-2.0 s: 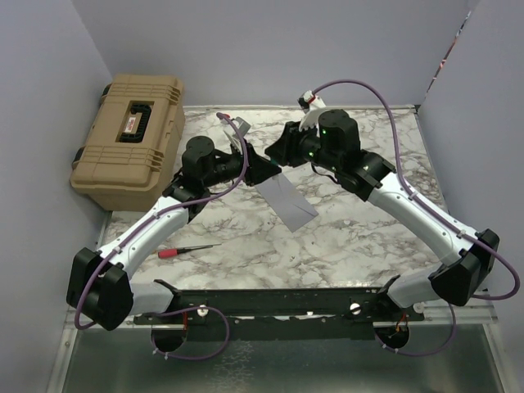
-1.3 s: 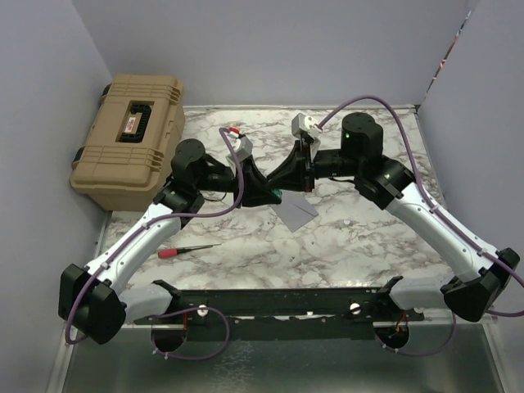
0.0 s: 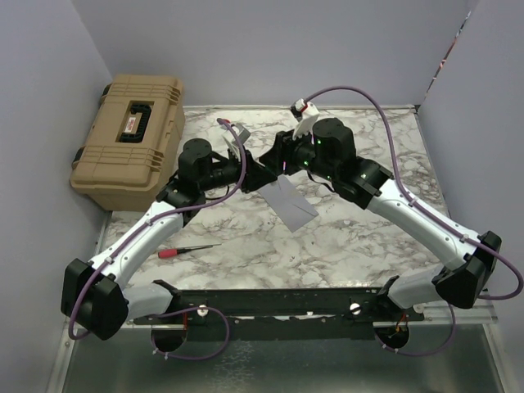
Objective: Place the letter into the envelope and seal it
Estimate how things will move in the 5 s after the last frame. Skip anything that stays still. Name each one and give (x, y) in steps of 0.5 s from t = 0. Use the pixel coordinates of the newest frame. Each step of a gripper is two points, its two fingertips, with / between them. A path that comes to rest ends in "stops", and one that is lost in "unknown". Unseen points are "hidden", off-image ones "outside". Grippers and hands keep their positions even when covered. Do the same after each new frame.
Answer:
green and white glue stick: hidden (270, 175) (272, 191) (266, 180) (269, 164) (269, 162) (269, 173) (267, 185) (264, 171) (266, 177) (266, 190)
robot's left gripper: (275, 174)/(277, 175) (274, 176)/(276, 178) (277, 194)/(277, 197) (275, 179)/(278, 195) (265, 165)/(277, 172) (271, 165)/(275, 167) (276, 178)/(276, 179) (273, 186)/(273, 188) (270, 172)/(271, 173) (271, 180)/(272, 181) (272, 197)/(272, 199)
robot's right gripper: (259, 158)/(271, 153) (263, 161)/(264, 160) (260, 182)/(261, 180) (257, 170)/(258, 168) (267, 146)/(269, 145) (265, 150)/(266, 149) (264, 161)/(265, 159) (261, 174)/(266, 161) (257, 154)/(270, 152) (261, 162)/(262, 161) (260, 183)/(260, 182)

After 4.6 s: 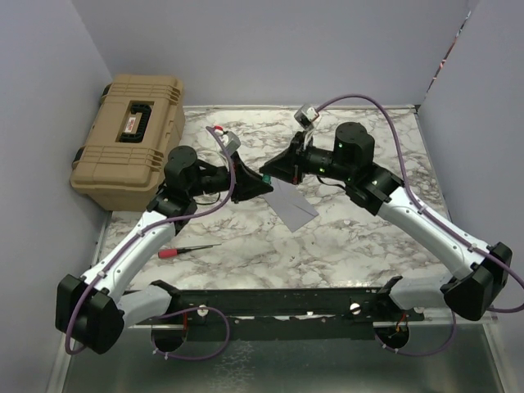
green and white glue stick: (266, 179) (266, 192) (264, 182) (264, 179) (250, 161) (246, 156) (246, 156) (255, 179) (260, 191) (263, 193) (263, 195)
robot's left gripper: (272, 184)/(273, 186) (272, 192)/(273, 198) (270, 181)/(275, 190) (268, 179)/(268, 180) (258, 162)/(259, 162) (253, 156)/(255, 155) (253, 155)/(255, 155) (247, 162)/(261, 163) (257, 185)/(263, 186) (260, 193)/(261, 193) (258, 195)/(262, 195)
robot's right gripper: (261, 168)/(262, 167) (259, 183)/(259, 181) (255, 172)/(256, 170) (252, 169)/(253, 167) (264, 178)/(279, 169) (249, 176)/(263, 168) (247, 166)/(249, 164) (257, 182)/(257, 181) (266, 196)/(266, 195) stops

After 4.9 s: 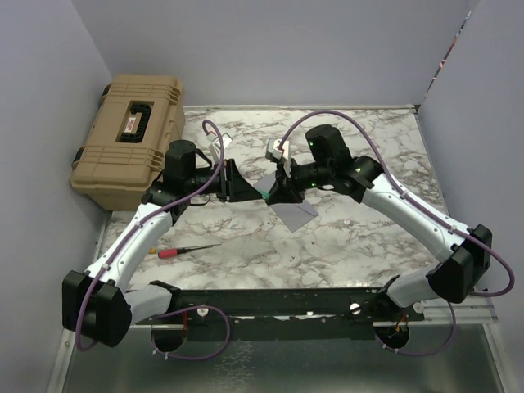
green and white glue stick: (263, 195) (261, 196) (259, 193) (247, 186) (239, 181) (240, 182) (240, 183) (244, 183) (251, 180) (259, 176) (263, 175)
small clear glue cap: (346, 222) (346, 222) (346, 222) (346, 222) (346, 222) hidden hidden hidden hidden hidden (275, 176)
robot's left gripper: (258, 195)/(262, 195) (259, 196)/(261, 196) (257, 190)/(259, 191) (238, 178)/(240, 178) (238, 183)/(240, 183) (238, 183)/(240, 183) (239, 184)/(241, 184) (244, 184)/(246, 183) (256, 174)/(257, 173) (259, 173)/(260, 173) (261, 176)/(262, 176)
robot's right gripper: (267, 199)/(267, 198) (265, 200)/(265, 199) (265, 208)/(271, 186) (308, 192)/(333, 190) (342, 216)/(357, 218) (340, 218)/(352, 220) (345, 220)/(346, 221) (322, 201)/(323, 201) (295, 172)/(295, 172) (285, 176)/(285, 176) (279, 174)/(279, 174)

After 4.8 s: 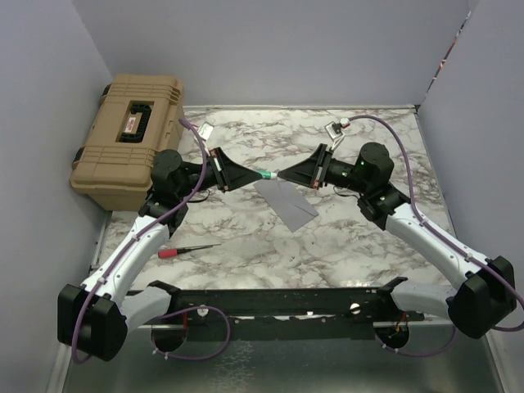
green and white glue stick: (263, 174) (263, 175) (263, 175) (262, 171) (262, 170) (262, 170) (261, 168) hidden (261, 196) (254, 207) (249, 213)
small clear glue cap: (275, 175) (274, 176) (274, 177) (273, 172) (273, 171) (273, 171) (272, 170) hidden hidden (258, 209) (258, 210)
robot's left gripper: (261, 175)/(261, 175) (261, 176)/(262, 176) (261, 176)/(261, 176) (261, 173)/(261, 173) (259, 168)/(259, 169) (260, 170)/(260, 171) (261, 171)/(261, 172) (261, 167)/(263, 168) (227, 185)/(250, 185) (209, 190)/(235, 189) (209, 181)/(236, 180)
robot's right gripper: (280, 175)/(280, 175) (278, 176)/(279, 176) (278, 175)/(278, 175) (276, 169)/(276, 170) (276, 167)/(276, 167) (273, 168)/(273, 169) (269, 169)/(268, 169) (269, 164)/(269, 165) (273, 182)/(274, 183) (257, 208)/(259, 209) (252, 203)/(268, 210)

